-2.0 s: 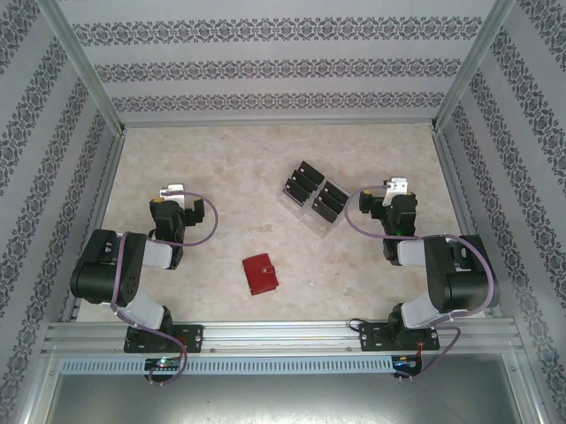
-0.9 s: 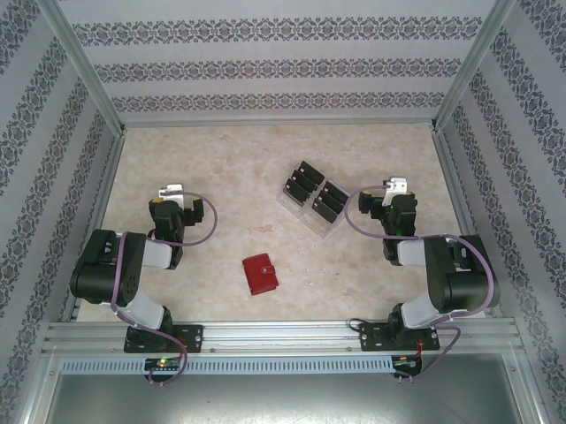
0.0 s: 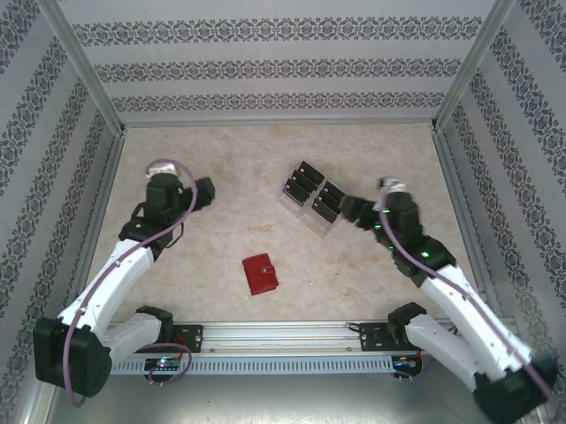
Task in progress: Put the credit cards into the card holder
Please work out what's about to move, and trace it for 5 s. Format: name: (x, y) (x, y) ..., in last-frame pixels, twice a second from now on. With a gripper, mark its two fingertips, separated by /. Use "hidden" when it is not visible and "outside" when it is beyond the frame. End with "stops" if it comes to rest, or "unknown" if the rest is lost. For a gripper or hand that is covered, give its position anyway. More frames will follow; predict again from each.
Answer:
red card holder wallet: (260, 274) (260, 274) (260, 274) (260, 272) (259, 269) (258, 265) (257, 263) (259, 261) (262, 258) stops
robot's left gripper: (175, 192)/(205, 182) (183, 234)/(212, 222) (172, 235)/(199, 219) (173, 235)/(200, 218) (174, 234)/(201, 217) (193, 236)/(219, 222) (211, 254)/(239, 244) (216, 261)/(244, 253) (216, 261)/(244, 253) (209, 248)/(239, 240) (219, 250)/(248, 243)
robot's right gripper: (348, 199)/(369, 204) (269, 259)/(285, 253) (261, 269)/(274, 263) (261, 270)/(272, 265) (267, 268)/(267, 268) (265, 259)/(266, 258) (263, 259)/(264, 259) (262, 257)/(262, 257) (268, 251)/(269, 251) stops

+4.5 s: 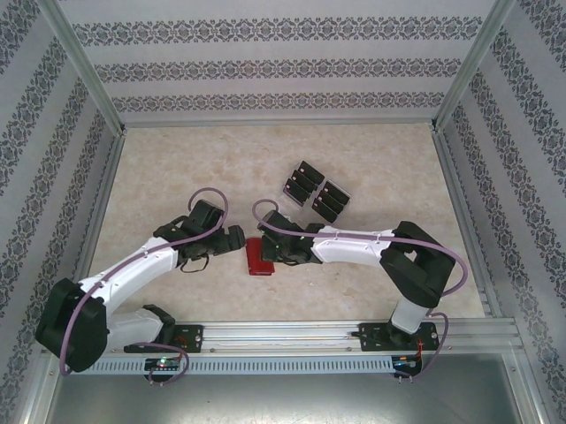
robot's left gripper: (209, 248)/(238, 240) (219, 250)/(247, 243) (220, 257)/(249, 251) (220, 255)/(250, 251) (225, 238)/(254, 232) (229, 244)/(257, 236) (231, 244)/(259, 234) (234, 247)/(261, 235) (235, 240)/(261, 228) (231, 250)/(256, 237) (225, 256)/(251, 243)
robot's right gripper: (267, 251)/(268, 251) (265, 252)/(266, 252) (268, 250)/(268, 250) (272, 246)/(273, 246) (269, 236)/(269, 236) (268, 234)/(268, 235) (268, 235)/(268, 235) (268, 236)/(269, 236) (268, 234)/(269, 234) (267, 234)/(268, 234) (278, 235)/(279, 235)

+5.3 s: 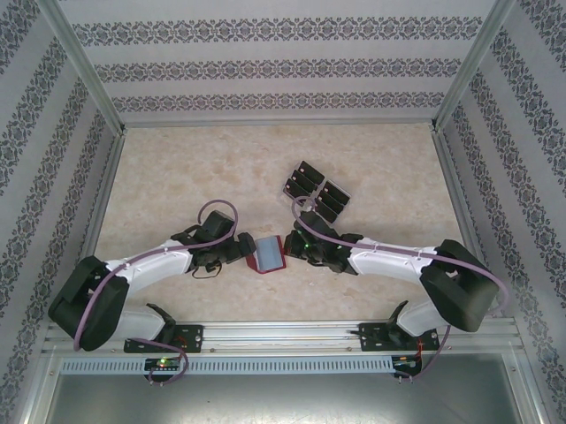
red card holder wallet: (266, 254) (267, 253) (268, 253) (261, 252) (257, 252) (279, 248) (276, 250) (274, 250) (274, 250) (277, 249) (280, 248)
robot's left gripper: (223, 259)/(249, 248) (204, 248)/(233, 238) (219, 225)/(250, 221) (232, 227)/(263, 225) (222, 237)/(254, 235) (215, 245)/(247, 243) (217, 245)/(248, 242) (219, 246)/(250, 244) (242, 245)/(269, 240) (246, 247)/(272, 241) (258, 235)/(280, 227)
robot's right gripper: (287, 244)/(288, 244) (293, 249)/(293, 249) (292, 249)/(293, 249) (274, 235)/(275, 235) (275, 234)/(276, 234) (312, 248)/(313, 248) stops

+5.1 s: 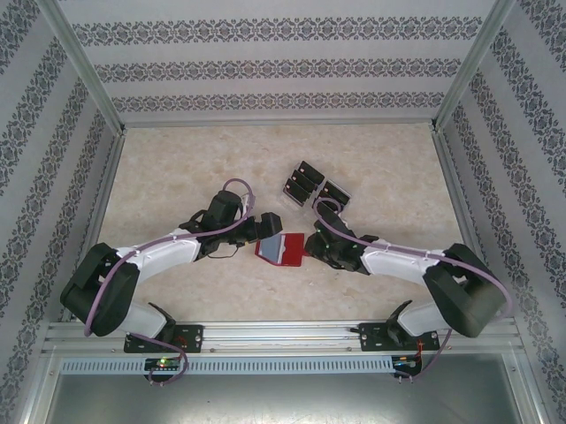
robot's left gripper: (259, 234)/(281, 226) (260, 234)/(281, 225) (259, 234)/(277, 221) (266, 228)/(281, 215) (238, 215)/(258, 201) (228, 231)/(249, 215) (243, 233)/(264, 218) (257, 231)/(276, 217) (265, 226)/(283, 211) stops
robot's right gripper: (310, 246)/(317, 249) (287, 229)/(303, 234) (282, 240)/(297, 245) (283, 239)/(300, 243) (276, 234)/(289, 237) (267, 243)/(279, 246) (287, 247)/(297, 251) (286, 245)/(295, 249) (276, 245)/(291, 249) (267, 243)/(283, 246) (265, 242)/(283, 245)

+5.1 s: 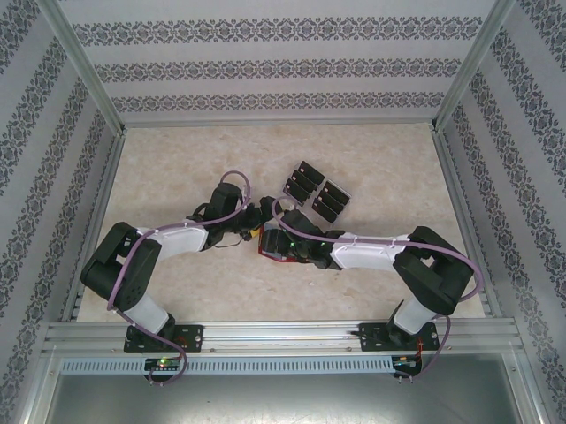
red card holder wallet: (281, 244) (284, 246) (287, 247) (289, 247) (289, 247) (290, 247) (290, 247) (293, 247) (297, 247) (300, 250) (295, 249)
robot's left gripper: (265, 226)/(282, 210) (271, 221)/(283, 202) (272, 220)/(284, 201) (262, 225)/(282, 209) (266, 235)/(289, 228) (266, 242)/(290, 237) (269, 245)/(293, 240) (280, 242)/(304, 237) (283, 240)/(306, 234) (290, 240)/(313, 235) (314, 245)/(337, 241)
robot's right gripper: (264, 241)/(282, 245) (267, 248)/(285, 251) (283, 246)/(299, 250) (291, 248)/(304, 252) (305, 255)/(306, 255) (305, 254)/(305, 254) (304, 254)/(305, 254) (304, 253)/(305, 254) (317, 248)/(317, 248) (331, 258)/(331, 258) (333, 258)/(334, 259)

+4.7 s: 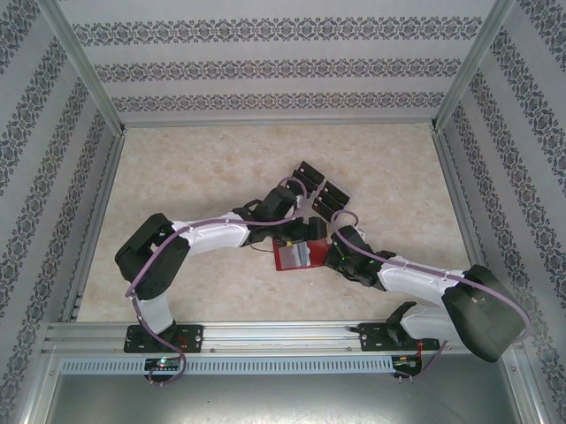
red card holder wallet: (301, 251) (290, 248) (280, 246) (272, 244) (268, 242) stops
robot's left gripper: (301, 239)/(324, 234) (312, 248)/(335, 243) (303, 249)/(326, 243) (279, 235)/(302, 229) (281, 229)/(303, 222) (263, 206)/(284, 194) (230, 202)/(250, 187) (229, 211)/(250, 195) stops
robot's right gripper: (330, 256)/(330, 256) (339, 263)/(340, 263) (328, 262)/(329, 262) (305, 250)/(305, 250) (319, 202)/(335, 210) (311, 194)/(327, 195) (308, 196)/(321, 193) (316, 205)/(326, 202) (318, 211)/(327, 208) (321, 207)/(330, 204) (323, 210)/(330, 207)

